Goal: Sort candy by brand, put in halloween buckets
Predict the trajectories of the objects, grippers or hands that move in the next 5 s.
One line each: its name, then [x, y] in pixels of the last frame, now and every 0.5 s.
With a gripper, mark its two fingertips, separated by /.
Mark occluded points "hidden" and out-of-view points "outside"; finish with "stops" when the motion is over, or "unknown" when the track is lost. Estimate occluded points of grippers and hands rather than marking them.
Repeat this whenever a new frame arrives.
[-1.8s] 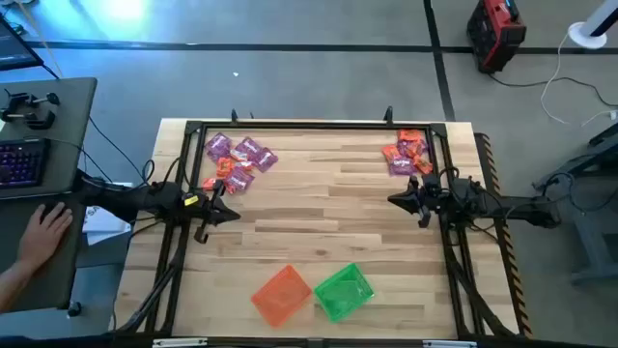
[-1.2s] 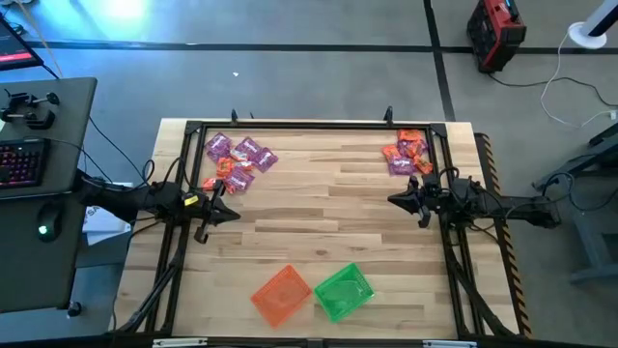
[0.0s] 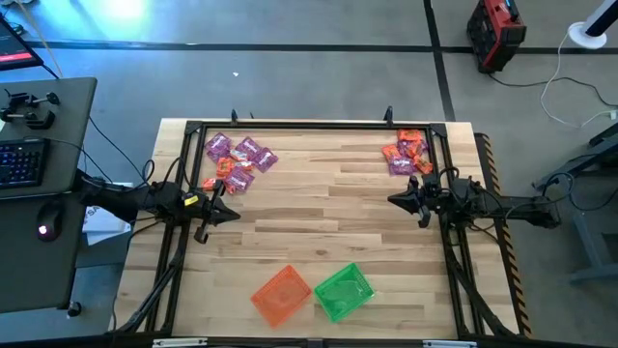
small orange candy packet: [231, 185] [231, 185] hidden [231, 185] hidden hidden hidden hidden hidden [266, 263] [286, 299]
robot's left gripper: [240, 218]/[240, 218] [238, 210]/[238, 210] [250, 178]/[250, 178] [261, 153]/[261, 154] [228, 185]/[237, 189] [228, 187]/[236, 193] [228, 188]/[236, 195] [231, 190]/[232, 192] [237, 197]/[237, 197] [261, 273]/[261, 273] [281, 302]/[281, 302]

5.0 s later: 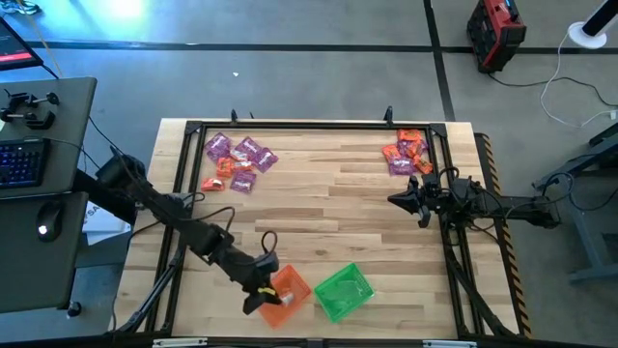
small orange candy packet: [287, 299] [282, 304] [277, 305] [273, 305] stops
robot's left gripper: [280, 302]/[280, 302] [273, 310]/[273, 310] [269, 309]/[269, 309] [276, 297]/[273, 305] [243, 204]/[248, 216] [279, 162]/[285, 170] [322, 148]/[327, 157] [338, 153]/[340, 162] [339, 143]/[341, 151] [327, 134]/[327, 142] [307, 155]/[307, 162]
robot's right gripper: [388, 199]/[388, 199] [388, 199]/[388, 199] [388, 199]/[388, 199] [388, 199]/[388, 199] [388, 199]/[388, 199] [388, 199]/[388, 199] [388, 199]/[388, 199] [388, 199]/[388, 199] [404, 159]/[404, 159] [388, 162]/[388, 162] [388, 147]/[388, 147]

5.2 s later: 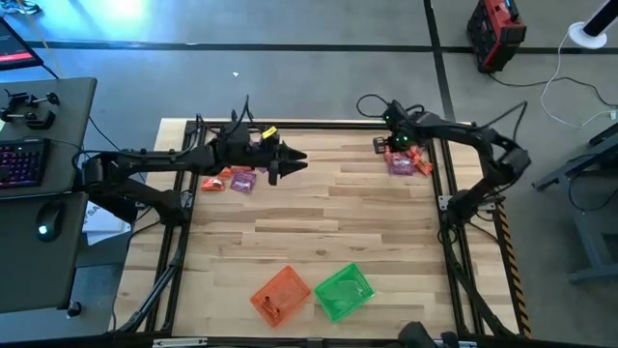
orange candy packet: [391, 153] [387, 154] hidden hidden hidden hidden [357, 171] [321, 232] [290, 282] [285, 287] [284, 288]
robot's left gripper: [307, 156]/[307, 164] [306, 156]/[307, 164] [286, 126]/[285, 135] [281, 125]/[280, 133] [284, 132]/[284, 139] [284, 132]/[284, 139] [273, 128]/[271, 135] [275, 136]/[275, 142] [276, 140]/[276, 148] [276, 142]/[275, 150] [275, 152]/[275, 160]
robot's right gripper: [392, 150]/[392, 150] [383, 153]/[383, 153] [361, 178]/[361, 178] [367, 158]/[368, 157] [377, 156]/[388, 151] [377, 157]/[385, 153] [355, 156]/[355, 156] [319, 241]/[319, 241] [293, 283]/[293, 283] [291, 296]/[291, 281] [338, 231]/[341, 219]

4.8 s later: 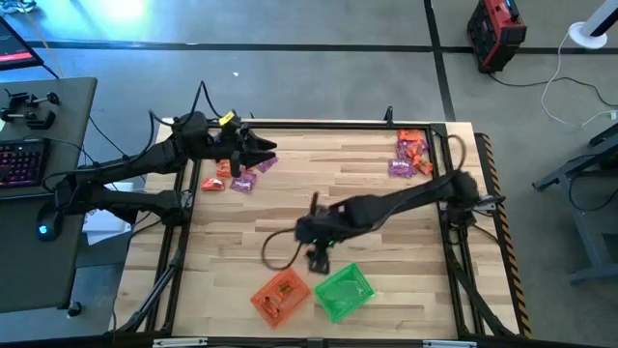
orange candy packet: [212, 185] [212, 185] [212, 185] [212, 185] [211, 184] [210, 183] [233, 223] [255, 263] [277, 303] stops
robot's left gripper: [276, 146]/[275, 154] [260, 161]/[267, 166] [222, 176]/[232, 183] [214, 178]/[225, 187] [211, 181]/[220, 188] [213, 185]/[214, 185] [250, 234]/[250, 234] [279, 289]/[279, 289] [276, 293]/[275, 300] [274, 217]/[276, 229] [280, 154]/[287, 161]
robot's right gripper: [308, 255]/[310, 240] [354, 208]/[355, 208] [349, 211]/[352, 203] [345, 205]/[349, 197] [341, 201]/[345, 193] [341, 200]/[345, 192] [342, 203]/[344, 195] [340, 224]/[339, 218] [341, 235]/[340, 230] [350, 201]/[356, 197] [399, 149]/[411, 146]

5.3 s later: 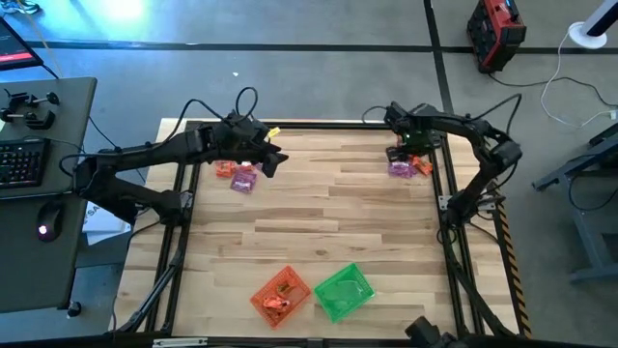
orange candy packet: [423, 166] [423, 166] [420, 160] [397, 160] [345, 202] [299, 275] [289, 291] stops
robot's left gripper: [280, 149]/[287, 156] [280, 146]/[285, 153] [280, 144]/[285, 151] [260, 110]/[261, 120] [270, 144]/[270, 152] [276, 155]/[275, 162] [276, 154]/[275, 161] [276, 156]/[275, 165] [270, 176]/[276, 184] [228, 162]/[239, 164] [218, 168]/[229, 167]
robot's right gripper: [408, 160]/[419, 157] [411, 160]/[423, 158] [418, 159]/[418, 159] [394, 129]/[394, 129] [337, 213]/[337, 213] [293, 286]/[293, 286] [290, 297]/[290, 293] [304, 272]/[305, 256] [365, 237]/[372, 228] [362, 233]/[367, 223] [359, 227]/[364, 218]

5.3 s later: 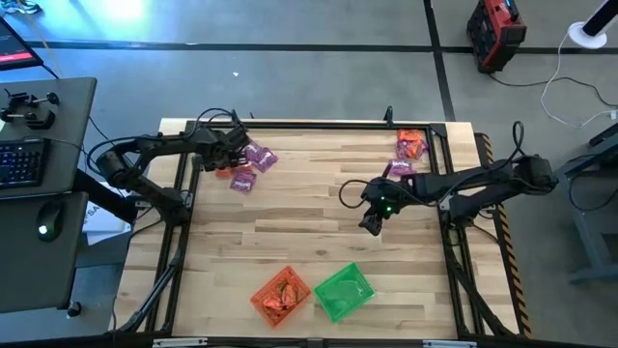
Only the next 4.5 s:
orange candy packet: [224, 169] [222, 168] [231, 172] [261, 219] [279, 286] [285, 290] [292, 287] stops
robot's left gripper: [216, 167]/[228, 165] [220, 169]/[224, 169] [226, 164]/[227, 164] [264, 221]/[264, 221] [275, 286]/[275, 288] [279, 290]/[278, 296] [269, 285]/[265, 302] [261, 237]/[265, 248] [266, 176]/[273, 180] [262, 154]/[265, 158]
robot's right gripper: [359, 225]/[364, 217] [358, 225]/[364, 217] [354, 226]/[358, 217] [344, 221]/[345, 210] [339, 230]/[341, 222] [335, 222]/[337, 214] [335, 222]/[337, 214] [378, 168]/[391, 165] [407, 126]/[421, 127] [407, 135]/[420, 139]

